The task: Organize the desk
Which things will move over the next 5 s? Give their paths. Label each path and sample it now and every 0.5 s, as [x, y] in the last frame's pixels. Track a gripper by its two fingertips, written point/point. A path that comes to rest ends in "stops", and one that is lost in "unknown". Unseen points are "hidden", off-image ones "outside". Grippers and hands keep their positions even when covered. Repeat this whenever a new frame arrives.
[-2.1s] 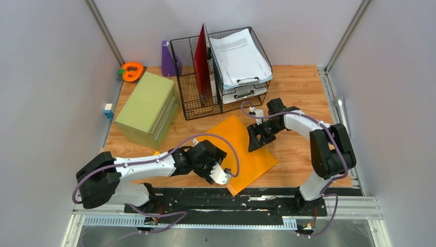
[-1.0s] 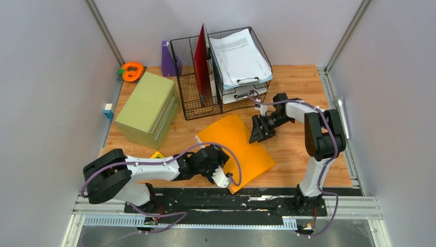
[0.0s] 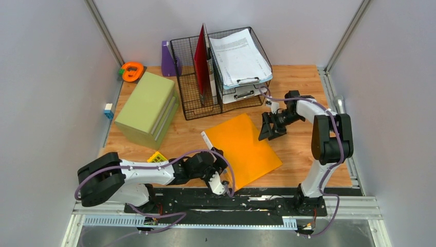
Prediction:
orange folder: [241, 150] [242, 150] [241, 149] [237, 149] [233, 147] [236, 136] [228, 104] [193, 60] [165, 38] [172, 40] [181, 47]
robot's left gripper: [222, 152]/[213, 166] [236, 162]/[224, 173] [244, 161]/[234, 170] [245, 154]/[237, 163] [235, 149]/[231, 155] [234, 141]/[234, 143] [222, 103]/[223, 105] [182, 56]/[184, 57] [154, 32]/[157, 32] [166, 31]/[168, 31] [177, 50]/[179, 50]
robot's right gripper: [259, 139]/[267, 139] [258, 141]/[267, 142] [253, 141]/[260, 143] [251, 142]/[257, 144] [251, 142]/[257, 144] [260, 133]/[268, 135] [268, 123]/[275, 124] [267, 125]/[273, 126] stops

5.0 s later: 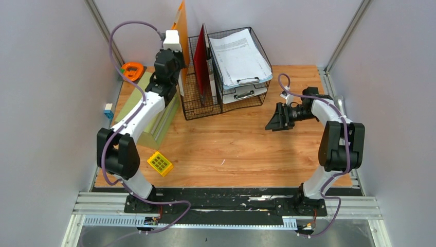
orange folder: [181, 46] [186, 57] [185, 59] [184, 62] stops
green drawer box: [147, 109] [147, 109] [147, 109] [147, 109] [147, 109] [147, 109] [147, 109] [145, 109] [138, 107] stops
robot's left gripper: [177, 50]/[179, 50] [185, 60]/[187, 60] [184, 61]/[186, 62] [182, 64]/[184, 64] [175, 73]/[190, 75] [164, 64]/[184, 68] [154, 87]/[173, 95] [142, 88]/[161, 95] [133, 87]/[152, 92] [153, 72]/[170, 73] [163, 69]/[178, 66]
robot's right gripper: [266, 128]/[272, 129] [266, 128]/[272, 130] [265, 130]/[271, 131] [265, 130]/[271, 131] [266, 130]/[272, 131] [270, 119]/[282, 114] [271, 116]/[285, 110] [271, 117]/[284, 112] [272, 115]/[285, 110] [273, 86]/[288, 83] [256, 71]/[270, 69]

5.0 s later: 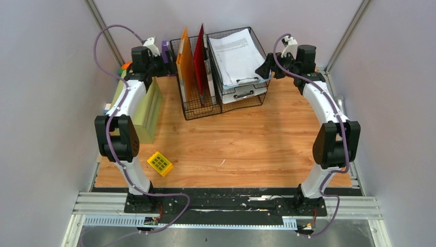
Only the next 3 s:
robot's left gripper: [165, 68]/[181, 66] [176, 70]/[190, 68] [180, 68]/[195, 66] [167, 67]/[184, 66] [134, 75]/[156, 76] [134, 89]/[157, 95] [134, 100]/[156, 105]
robot's right gripper: [256, 71]/[270, 69] [253, 83]/[267, 80] [252, 75]/[268, 71] [260, 73]/[278, 67] [271, 84]/[292, 78] [275, 112]/[296, 104] [280, 111]/[302, 103]

